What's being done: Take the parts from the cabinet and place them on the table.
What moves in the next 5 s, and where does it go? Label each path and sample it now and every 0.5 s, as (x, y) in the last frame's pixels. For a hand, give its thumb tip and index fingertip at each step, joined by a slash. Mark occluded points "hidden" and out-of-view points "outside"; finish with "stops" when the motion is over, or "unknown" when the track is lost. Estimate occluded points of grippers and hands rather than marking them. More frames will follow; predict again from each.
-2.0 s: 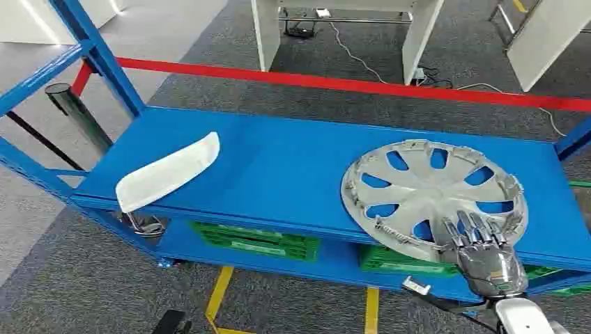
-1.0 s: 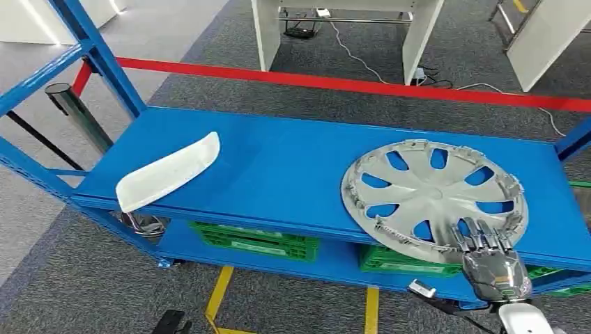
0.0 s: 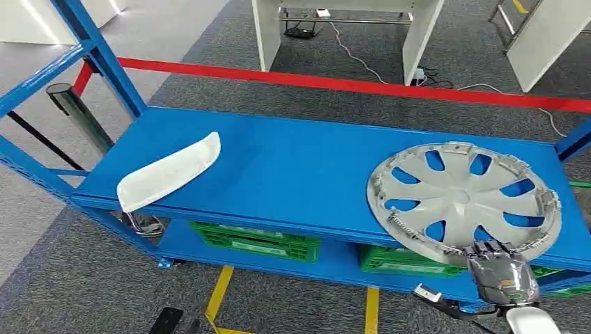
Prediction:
silver plastic hubcap: (464, 204) (469, 205) (477, 207) (438, 201) (393, 197) (380, 200) (376, 204) (372, 209) (361, 225) stops
right robot hand: (454, 257)/(466, 249) (455, 257)/(466, 248) (452, 255)/(464, 246) (430, 257)/(436, 248) (413, 258)/(417, 249) (402, 264)/(405, 255) (398, 268)/(401, 258) (397, 274)/(400, 266) (396, 292)/(399, 283) stops

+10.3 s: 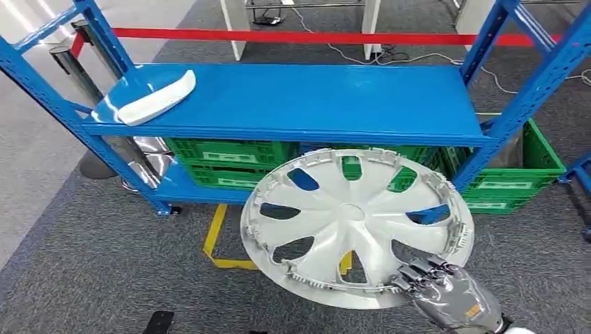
silver plastic hubcap: (356, 228) (358, 227) (361, 229) (367, 229) (376, 229) (381, 233) (396, 237) (411, 240) (421, 243) (428, 243) (431, 244)
right robot hand: (391, 289)/(392, 280) (392, 288)/(393, 279) (393, 290)/(394, 280) (397, 292)/(399, 283) (405, 296)/(407, 287) (409, 303)/(410, 293) (421, 311)/(423, 301) (434, 320)/(436, 310) (441, 324)/(443, 314) (443, 323)/(446, 312) (445, 322)/(448, 311)

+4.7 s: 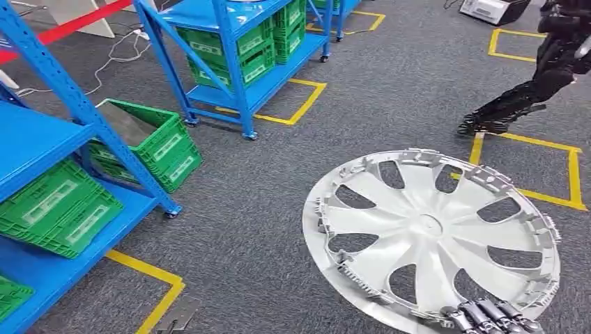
silver plastic hubcap: (431, 244) (430, 244) (431, 244) (431, 245) (430, 245) (420, 243) (406, 241) stops
right robot hand: (446, 323)/(449, 312) (445, 322)/(448, 311) (447, 323)/(449, 312) (448, 323)/(451, 313) (447, 324)/(450, 314) (439, 321)/(442, 310) (428, 318)/(430, 307) stops

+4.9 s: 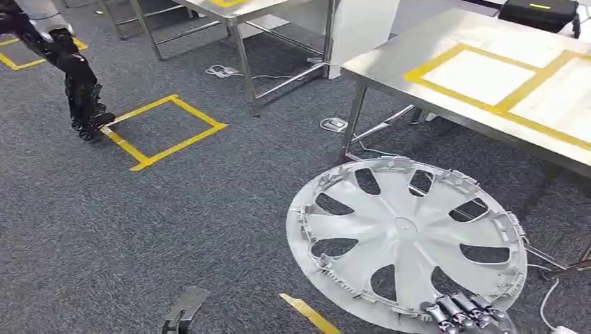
silver plastic hubcap: (406, 245) (407, 246) (405, 246) (407, 246) (406, 245) (406, 245) (407, 246) (407, 245) (408, 242) (411, 238) (414, 234)
right robot hand: (424, 318)/(427, 307) (423, 319)/(426, 308) (424, 320)/(427, 310) (425, 320)/(428, 309) (425, 319)/(427, 309) (424, 318)/(427, 307) (423, 318)/(426, 307) (424, 318)/(426, 307) (425, 314)/(428, 304) (426, 310)/(429, 300) (428, 306)/(430, 295)

